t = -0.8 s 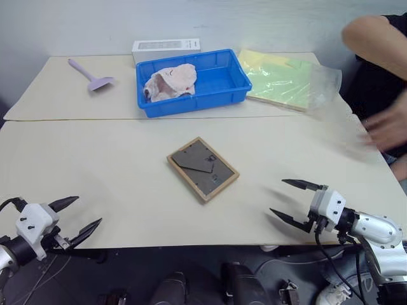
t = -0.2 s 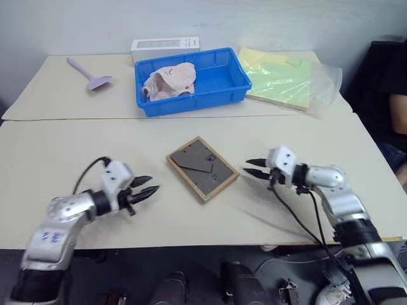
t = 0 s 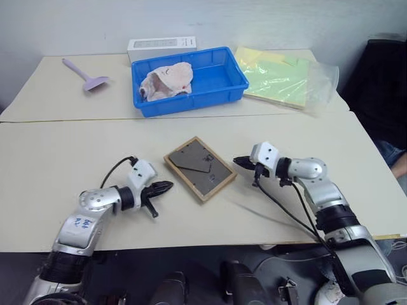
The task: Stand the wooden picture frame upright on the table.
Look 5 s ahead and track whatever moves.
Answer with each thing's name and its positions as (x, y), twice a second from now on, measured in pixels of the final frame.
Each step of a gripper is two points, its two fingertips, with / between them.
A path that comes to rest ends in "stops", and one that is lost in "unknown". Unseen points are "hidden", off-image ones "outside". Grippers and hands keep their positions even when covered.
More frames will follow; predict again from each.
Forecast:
wooden picture frame: (200, 169) (195, 172) (188, 177) (189, 174) (189, 171) (188, 166) (193, 171) (196, 174) (190, 172) (185, 159) (191, 162)
left gripper: (172, 182)/(174, 184) (181, 179)/(182, 181) (149, 185)/(153, 189) (163, 185)/(164, 189) (177, 185)/(175, 190) (186, 186)/(182, 191) (189, 189)/(185, 193) (189, 187)/(185, 193) (183, 186)/(180, 190) (181, 177)/(178, 182) (185, 182)/(182, 187)
right gripper: (233, 159)/(233, 161) (219, 179)/(219, 182) (224, 179)/(224, 180) (222, 177)/(221, 181) (220, 175)/(219, 182) (221, 166)/(219, 179) (211, 165)/(207, 190) (205, 159)/(202, 194) (217, 146)/(211, 181) (220, 147)/(215, 175) (199, 153)/(190, 179)

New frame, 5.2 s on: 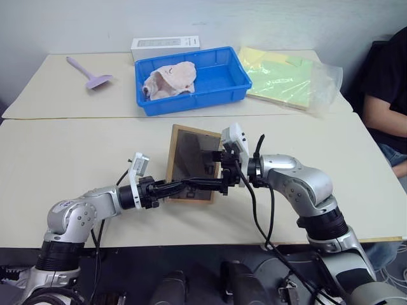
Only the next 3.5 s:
wooden picture frame: (194, 163) (193, 168) (191, 172) (189, 173) (189, 168) (207, 128) (223, 134) (226, 137)
left gripper: (186, 184)/(183, 189) (184, 184)/(181, 189) (183, 185)/(179, 189) (179, 181)/(175, 186) (155, 162)/(153, 170) (123, 150)/(136, 164) (146, 159)/(158, 187) (139, 156)/(153, 182)
right gripper: (191, 156)/(181, 181) (202, 166)/(194, 174) (211, 176)/(207, 161) (212, 174)/(213, 151) (212, 167)/(213, 151) (224, 147)/(219, 159) (230, 154)/(226, 160) (231, 158)/(223, 170)

